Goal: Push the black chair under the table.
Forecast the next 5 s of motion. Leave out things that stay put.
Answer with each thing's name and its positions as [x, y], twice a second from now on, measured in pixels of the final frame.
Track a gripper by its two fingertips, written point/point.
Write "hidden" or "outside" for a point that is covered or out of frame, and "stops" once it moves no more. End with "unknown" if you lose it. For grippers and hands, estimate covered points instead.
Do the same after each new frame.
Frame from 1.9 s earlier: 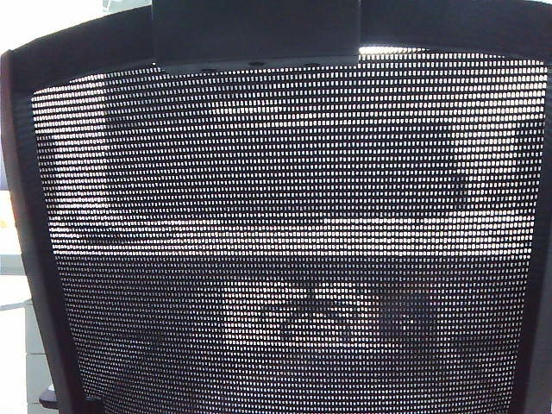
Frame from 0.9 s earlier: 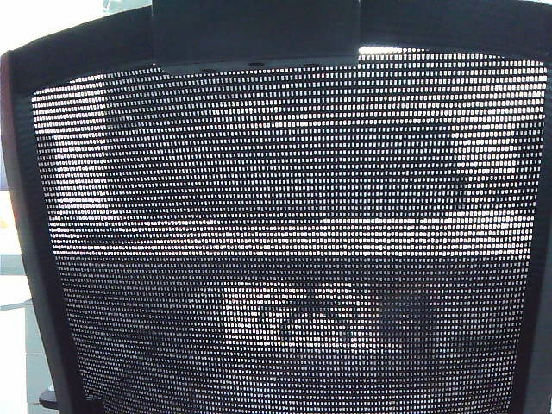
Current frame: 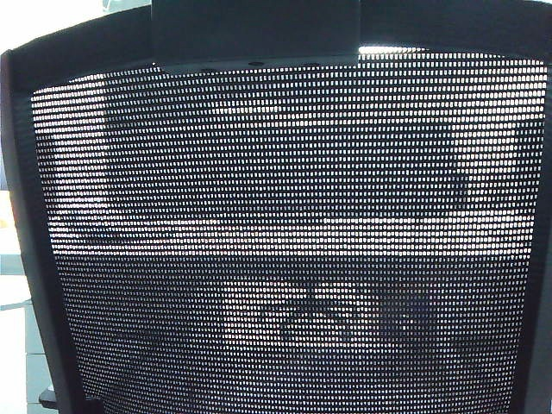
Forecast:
black mesh office chair: [283, 209] [283, 209] [283, 209] [283, 209] [283, 209] [283, 209] [284, 209] [285, 209] [286, 209] [290, 209] [297, 212]
robot's left gripper: outside outside [19, 78]/[19, 78] [33, 81]/[33, 81] [22, 81]/[22, 81] [20, 82]/[20, 82] [16, 101]/[16, 101] [44, 114]/[44, 114] [45, 111]/[45, 111] [78, 120]/[78, 120] [97, 123]/[97, 123]
robot's right gripper: outside outside outside outside outside [533, 76]/[533, 76] [541, 66]/[541, 66] [511, 93]/[511, 93] [514, 93]/[514, 93] [512, 101]/[512, 101] [471, 114]/[471, 114]

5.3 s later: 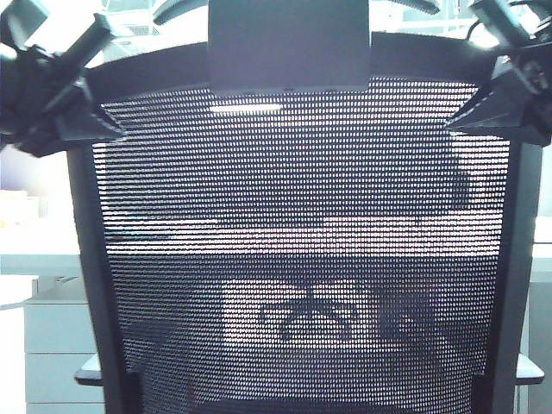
black mesh office chair: [302, 214] [304, 217] [305, 220] [306, 223] [307, 224] [302, 226] stops
robot's left gripper: [113, 129]/[113, 129] [139, 131]/[139, 131] [158, 139]/[158, 139] [181, 148]/[181, 148] [193, 155]/[193, 155] [200, 159]/[200, 159] [199, 156]/[199, 156] [210, 153]/[210, 153] [175, 70]/[175, 70] outside outside
robot's right gripper: [454, 120]/[454, 120] [448, 126]/[448, 126] [425, 136]/[425, 136] [409, 148]/[409, 148] [415, 146]/[415, 146] [403, 146]/[403, 146] [396, 149]/[396, 149] [396, 144]/[396, 144] [436, 47]/[436, 47] outside outside

